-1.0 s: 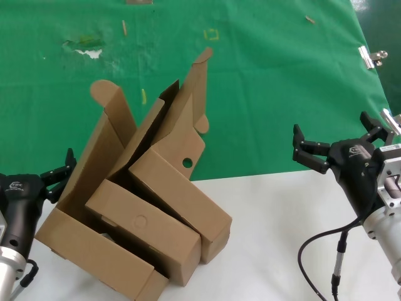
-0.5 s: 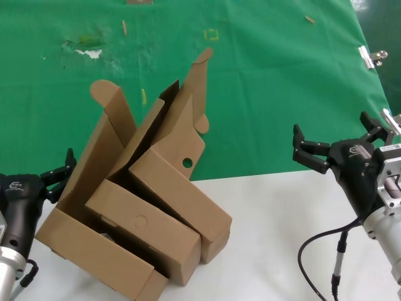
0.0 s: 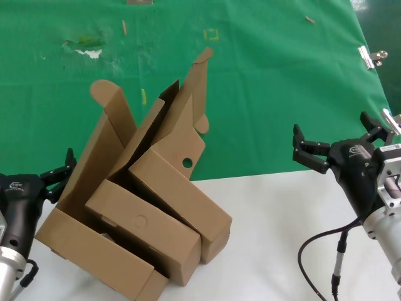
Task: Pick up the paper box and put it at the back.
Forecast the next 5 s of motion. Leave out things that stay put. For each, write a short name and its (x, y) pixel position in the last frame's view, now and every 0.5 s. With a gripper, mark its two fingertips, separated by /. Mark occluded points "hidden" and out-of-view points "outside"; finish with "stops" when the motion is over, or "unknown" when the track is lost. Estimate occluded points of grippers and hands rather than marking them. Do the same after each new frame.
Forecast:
brown cardboard box with open lid: (183, 172) (183, 172) (183, 172) (183, 172) (183, 172) (183, 172) (190, 162) (258, 128) (341, 89) (323, 90) (304, 91)
left gripper: (0, 151)/(70, 149) (0, 151)/(70, 149) (0, 149)/(69, 147) (9, 144)/(63, 142) (21, 142)/(53, 140) (33, 140)/(42, 139) stops
right gripper: (296, 125)/(363, 112) (296, 125)/(363, 112) (254, 125)/(312, 68) (257, 241)/(273, 167) (236, 247)/(251, 187) (215, 253)/(229, 207) (213, 242)/(224, 217) (256, 202)/(265, 192) (311, 157)/(320, 153) (307, 157)/(314, 151) (303, 157)/(307, 149)

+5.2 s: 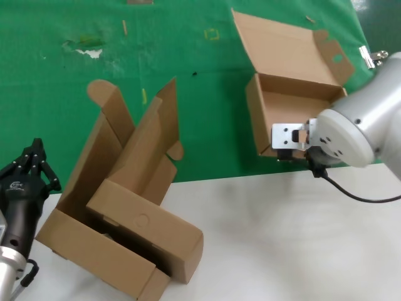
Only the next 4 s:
brown cardboard box with open lid: (297, 92) (280, 96) (271, 101) (267, 106) stops
left gripper: (35, 139)/(40, 139) (35, 139)/(40, 139) (35, 139)/(40, 139) (35, 139)/(40, 139) (31, 139)/(44, 139) (25, 140)/(49, 139) (19, 140)/(54, 139) (17, 140)/(56, 139) (8, 144)/(63, 142)
right gripper: (302, 157)/(305, 149) (283, 161)/(285, 153) (277, 164)/(282, 147) (281, 165)/(290, 135) (265, 155)/(286, 115) (244, 143)/(278, 93) (224, 130)/(271, 71) (219, 126)/(269, 70) (237, 114)/(300, 75)

